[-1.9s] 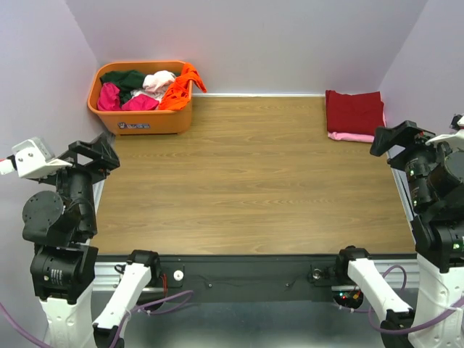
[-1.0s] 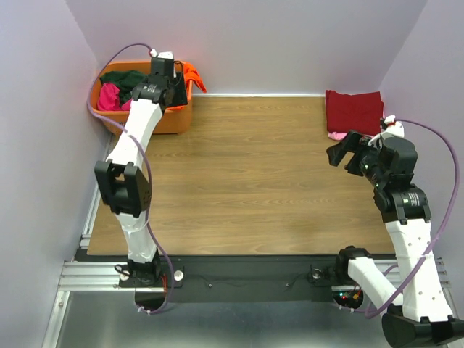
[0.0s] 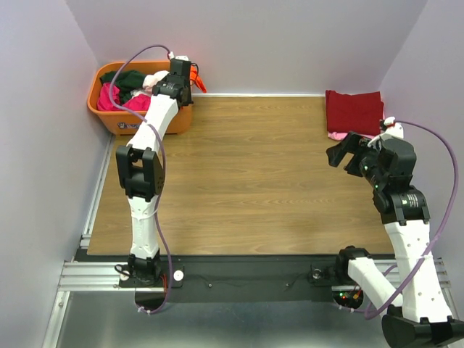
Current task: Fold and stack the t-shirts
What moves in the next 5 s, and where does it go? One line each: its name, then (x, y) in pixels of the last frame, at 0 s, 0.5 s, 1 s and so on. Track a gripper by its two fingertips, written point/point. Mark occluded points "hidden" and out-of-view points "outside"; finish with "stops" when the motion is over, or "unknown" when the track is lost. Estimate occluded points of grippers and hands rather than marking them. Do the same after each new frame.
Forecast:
orange t-shirt: (180, 89) (182, 75) (220, 146) (251, 203) (227, 194) (225, 194) (222, 193) stops
robot's left gripper: (181, 102)/(181, 102) (161, 43)/(161, 43) (236, 33)/(236, 33) (219, 98)/(219, 98) (188, 137)/(188, 137) (156, 144)/(156, 144) (153, 155)/(153, 155) (152, 158)/(175, 155) (278, 160)/(291, 171) (297, 173)/(304, 183) (294, 180)/(301, 190)
robot's right gripper: (328, 148)/(351, 155) (327, 149)/(350, 155) (327, 149)/(349, 155) (325, 150)/(348, 155) (288, 185)/(304, 188) (270, 186)/(287, 184) (267, 196)/(282, 194) (279, 188)/(295, 187) (328, 179)/(346, 192) (335, 181)/(349, 198) (335, 179)/(349, 196)

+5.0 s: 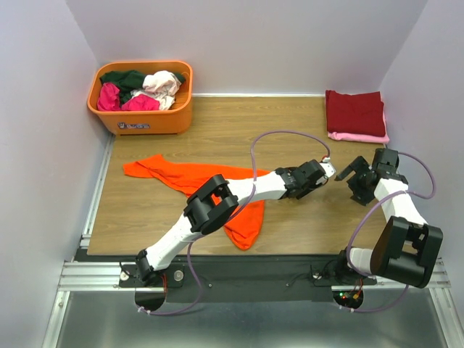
orange t-shirt: (220, 193) (220, 193) (221, 190) (221, 168) (219, 168) (218, 166) (225, 159) stops
robot's left gripper: (294, 180)/(300, 189) (293, 182)/(293, 182) (282, 140)/(282, 140) (241, 93)/(241, 93) (233, 92)/(233, 92) (225, 89)/(225, 89) (216, 91)/(216, 91) (220, 93)/(220, 93) (220, 93)/(220, 93) (219, 93)/(219, 93) (214, 97)/(214, 97)
robot's right gripper: (335, 179)/(349, 195) (334, 179)/(348, 196) (310, 177)/(325, 188) (259, 204)/(274, 205) (255, 203)/(269, 207) (261, 205)/(265, 206) (289, 169)/(300, 175) (292, 179)/(299, 182) (290, 180)/(295, 183) (289, 177)/(295, 180) (293, 177)/(293, 177)

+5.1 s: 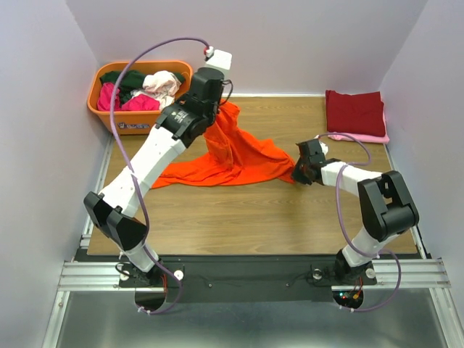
orange t-shirt: (226, 158) (222, 131) (232, 106) (238, 172) (248, 204) (243, 195) (244, 188) stops
robot's left gripper: (206, 94)/(206, 94) (160, 59)/(160, 59) (56, 57)/(56, 57) (103, 69)/(103, 69) (178, 118)/(178, 118) (181, 109)/(181, 109) (169, 107)/(169, 107) (152, 112)/(172, 108) (185, 164)/(193, 162) (192, 197)/(194, 196) (178, 197)/(181, 196)
robot's right gripper: (295, 178)/(295, 178) (334, 91)/(334, 91) (420, 58)/(420, 58) (387, 81)/(387, 81) (316, 130)/(316, 130) (311, 133)/(311, 133) (308, 109)/(308, 109) (304, 120)/(317, 118) (319, 168)/(323, 170) (331, 198)/(334, 201) (340, 194)/(343, 199)

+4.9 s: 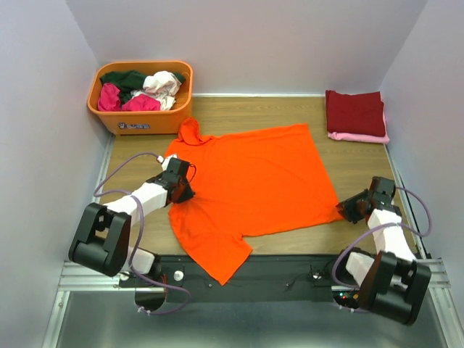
orange t-shirt: (245, 191) (245, 191) (245, 191) (247, 201) (248, 205) (248, 205) (248, 205) (248, 205) (248, 205) (248, 205) (246, 200)
robot's left gripper: (187, 197)/(189, 196) (171, 177)/(177, 175) (187, 179)/(193, 177) (184, 199)/(192, 197) (162, 155)/(175, 152) (169, 156)/(180, 156) (174, 160)/(180, 160) (178, 160)/(178, 160) (178, 160)/(178, 160) (178, 159)/(178, 159) (170, 144)/(170, 144)
robot's right gripper: (335, 205)/(337, 210) (313, 166)/(319, 169) (307, 171)/(312, 172) (320, 196)/(326, 198) (318, 149)/(327, 151) (315, 154)/(323, 155) (313, 152)/(321, 153) (313, 145)/(321, 145) (312, 146)/(318, 146) (314, 147)/(314, 147) (316, 145)/(316, 145)

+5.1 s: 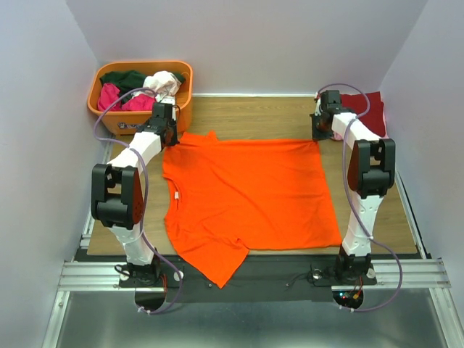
orange t-shirt: (245, 199) (246, 195) (246, 199) (245, 204) (245, 208) stops
robot's left gripper: (169, 141)/(169, 141) (169, 140)/(169, 140) (169, 148)/(169, 148) (169, 162)/(169, 162) (170, 174)/(170, 174) (173, 180)/(173, 180) (166, 174)/(180, 169) (164, 160)/(183, 156) (174, 152)/(189, 150) (176, 152)/(190, 150) (181, 153)/(190, 153)
robot's right gripper: (317, 139)/(317, 139) (319, 131)/(319, 131) (323, 138)/(323, 138) (324, 148)/(324, 148) (323, 158)/(323, 158) (322, 162)/(324, 162) (311, 154)/(320, 156) (282, 147)/(291, 149) (227, 146)/(236, 146) (212, 155)/(220, 156) (213, 155)/(214, 155)

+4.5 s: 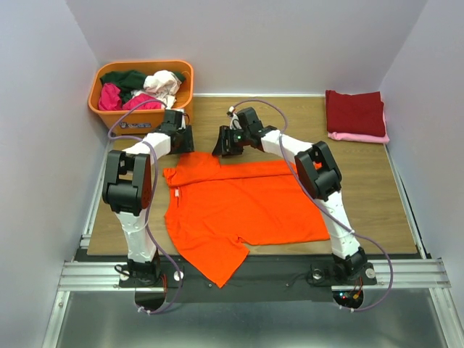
robot's left gripper: (176, 152)/(190, 150) (181, 153)/(190, 153) (185, 152)/(186, 152) (182, 154)/(182, 154) (181, 160)/(181, 160) (184, 185)/(184, 185) (188, 203)/(191, 201) (182, 190)/(191, 185) (179, 183)/(189, 179) (179, 190)/(189, 187) (180, 190)/(189, 187)
robot's right gripper: (212, 155)/(220, 156) (213, 155)/(214, 155) (211, 156)/(211, 156) (212, 156)/(212, 156) (213, 165)/(213, 165) (217, 183)/(217, 183) (216, 199)/(221, 197) (237, 178)/(247, 174) (242, 165)/(250, 162) (246, 175)/(253, 172) (252, 178)/(259, 176)

